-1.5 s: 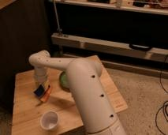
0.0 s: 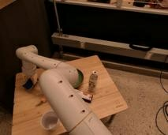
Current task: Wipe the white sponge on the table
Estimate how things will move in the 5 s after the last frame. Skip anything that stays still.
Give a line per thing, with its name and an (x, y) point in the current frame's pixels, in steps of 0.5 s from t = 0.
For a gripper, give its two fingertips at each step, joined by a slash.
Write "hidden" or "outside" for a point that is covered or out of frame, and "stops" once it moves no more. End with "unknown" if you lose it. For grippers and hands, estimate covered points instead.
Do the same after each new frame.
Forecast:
blue and white sponge: (29, 85) (38, 84) (40, 90) (35, 96) (27, 96) (25, 92) (31, 88) (40, 88) (33, 97) (26, 102) (21, 96)
robot's right gripper: (33, 86)/(22, 83) (44, 84)/(35, 80) (44, 90)/(34, 87) (40, 98)/(29, 96) (30, 97)/(17, 96) (28, 91)/(16, 89) (36, 87)/(26, 84) (44, 89)/(34, 85) (38, 98)/(26, 96) (31, 102)/(18, 101) (26, 96)/(13, 95)

